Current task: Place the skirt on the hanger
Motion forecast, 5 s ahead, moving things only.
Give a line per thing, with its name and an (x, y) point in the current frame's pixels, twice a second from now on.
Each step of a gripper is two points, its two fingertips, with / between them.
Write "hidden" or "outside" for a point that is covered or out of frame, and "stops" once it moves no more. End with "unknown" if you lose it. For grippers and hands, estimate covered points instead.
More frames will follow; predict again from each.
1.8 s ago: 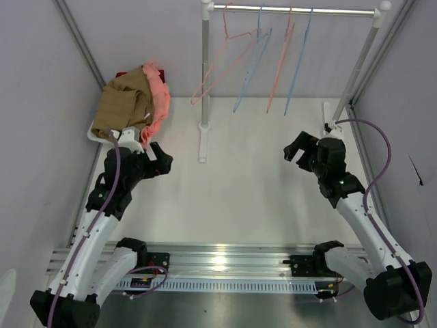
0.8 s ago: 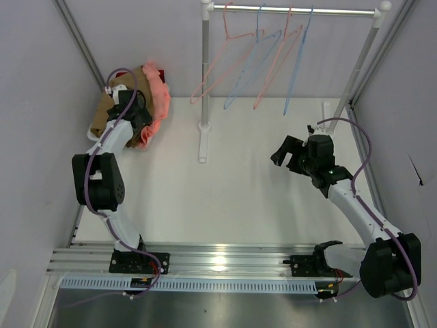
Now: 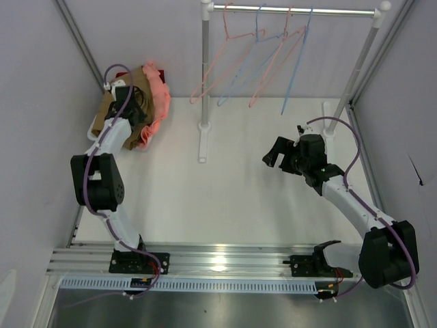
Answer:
brown skirt: (124, 109) (132, 108) (144, 121) (169, 172) (184, 192) (187, 194) stops
robot's left gripper: (139, 118)/(139, 118) (136, 103)/(136, 103) (131, 88)/(131, 88) (164, 116)/(164, 116) (224, 164)/(224, 164) (212, 170)/(228, 172) (193, 195)/(208, 195) (196, 211)/(210, 212) (197, 210)/(197, 210) (193, 208)/(193, 208) (192, 198)/(192, 198)
robot's right gripper: (264, 159)/(283, 164) (260, 159)/(279, 164) (259, 153)/(278, 158) (259, 153)/(278, 157) (255, 158)/(274, 161) (247, 170)/(266, 172) (246, 172)/(264, 175) (248, 174)/(266, 177) (248, 174)/(266, 177) (250, 174)/(268, 177) (249, 185)/(267, 189)

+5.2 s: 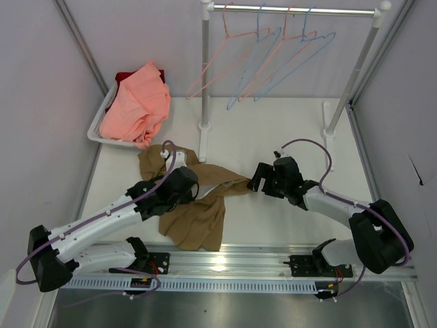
brown skirt: (190, 195) (190, 195) (199, 190) (235, 149) (241, 165) (242, 175) stops
robot's left gripper: (189, 191)/(189, 191) (183, 186)/(183, 186) (193, 161)/(193, 161) (186, 122)/(186, 122) (190, 168)/(190, 168) (200, 208)/(200, 208) (198, 194)/(198, 194) (194, 192)/(194, 192) (196, 206)/(196, 206) (197, 203)/(202, 202) (193, 198)/(202, 198)
robot's right gripper: (248, 185)/(265, 190) (244, 184)/(258, 189) (254, 170)/(254, 170) (285, 100)/(285, 100) (273, 170)/(273, 170) (263, 201)/(275, 204) (270, 199)/(283, 203) (271, 201)/(275, 202) (267, 194)/(278, 196) (262, 203)/(276, 203) (260, 193)/(274, 193)

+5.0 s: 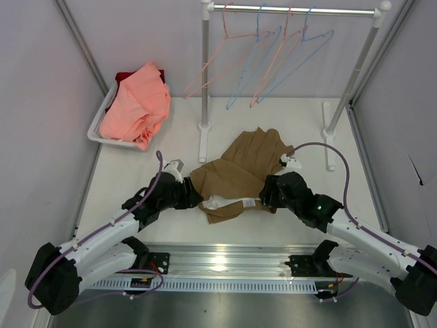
blue wire hanger: (299, 58) (299, 59) (298, 59) (295, 60) (305, 63) (309, 63) (314, 61) (317, 59) (324, 75) (292, 161) (276, 203)
robot's left gripper: (193, 199)/(202, 198) (193, 196)/(202, 196) (188, 186)/(198, 186) (185, 185)/(195, 185) (183, 185)/(193, 185) (183, 185)/(194, 186) (184, 185)/(193, 186) (185, 185)/(193, 185) (187, 185)/(195, 185) (198, 193)/(203, 194) (210, 207)/(213, 208)
robot's right gripper: (260, 194)/(274, 194) (275, 143)/(286, 146) (299, 46)/(315, 54) (299, 43)/(315, 50) (305, 50)/(313, 53) (312, 49)/(317, 51) (317, 45)/(318, 45) (318, 40)/(319, 41) (326, 58)/(326, 58) (282, 147)/(283, 147) (268, 190)/(269, 189)

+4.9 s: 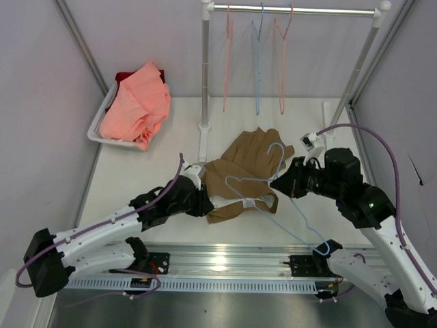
blue wire hanger: (276, 201) (275, 212) (276, 216) (277, 216) (277, 218) (273, 220) (265, 220) (260, 219) (255, 219) stops
robot's left gripper: (209, 206)/(213, 207) (214, 209)/(218, 210) (217, 205)/(222, 206) (215, 208)/(220, 209) (217, 208)/(217, 208) (219, 202)/(219, 202) (210, 200)/(210, 200) (208, 198)/(208, 198) (205, 196)/(205, 196) stops
robot's right gripper: (271, 183)/(271, 183) (268, 200)/(269, 200) (270, 202)/(271, 202) (271, 203)/(271, 203) (270, 205)/(271, 204) (266, 207)/(266, 207) (258, 207)/(259, 207) (252, 206)/(253, 206) (248, 207)/(249, 207) stops

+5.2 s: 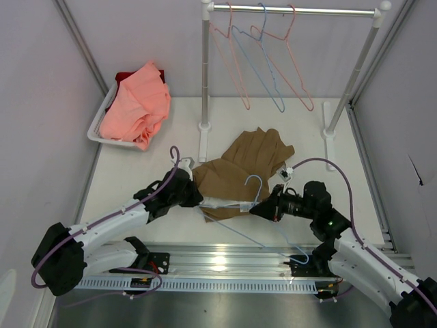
blue wire hanger: (255, 221) (259, 216) (259, 216) (254, 215) (251, 215) (248, 213) (243, 209) (239, 206) (237, 204) stops
robot's left gripper: (202, 198)/(202, 198) (201, 197)/(201, 197) (201, 197)/(201, 197) (200, 198)/(200, 198) (200, 198)/(200, 198) (198, 200)/(198, 200) (194, 203)/(194, 203) (186, 205)/(186, 205) (184, 202)/(184, 202) stops
robot's right gripper: (250, 210)/(250, 209) (255, 205)/(255, 205) (256, 203)/(256, 203) (249, 205)/(249, 205) (247, 203)/(247, 203) (242, 200)/(243, 200) (237, 199)/(237, 199) (234, 195)/(234, 195) (232, 193)/(232, 193) (231, 192)/(231, 192) (231, 189)/(231, 189)

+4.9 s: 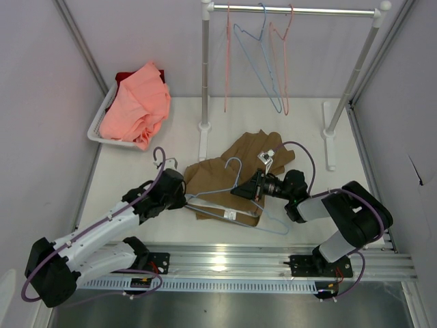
blue wire hanger: (236, 202) (235, 200) (234, 200) (234, 200) (234, 200) (233, 200) (229, 200) (229, 199) (232, 197) (227, 202) (223, 208)
robot's left gripper: (184, 199)/(184, 199) (176, 198)/(183, 197) (178, 196)/(181, 195) (178, 197)/(181, 197) (179, 198)/(179, 198) (181, 198)/(181, 198) (186, 200)/(186, 200) (195, 199)/(195, 199) (202, 197)/(202, 197) (197, 202)/(202, 203) (196, 193)/(209, 196)
robot's right gripper: (231, 190)/(231, 190) (230, 188)/(230, 188) (229, 189)/(230, 188) (229, 189)/(229, 189) (229, 189)/(229, 189) (228, 188)/(228, 188) (224, 189)/(224, 189) (223, 189)/(223, 189) (226, 187)/(226, 187) (219, 196)/(219, 196) (219, 199)/(220, 198)

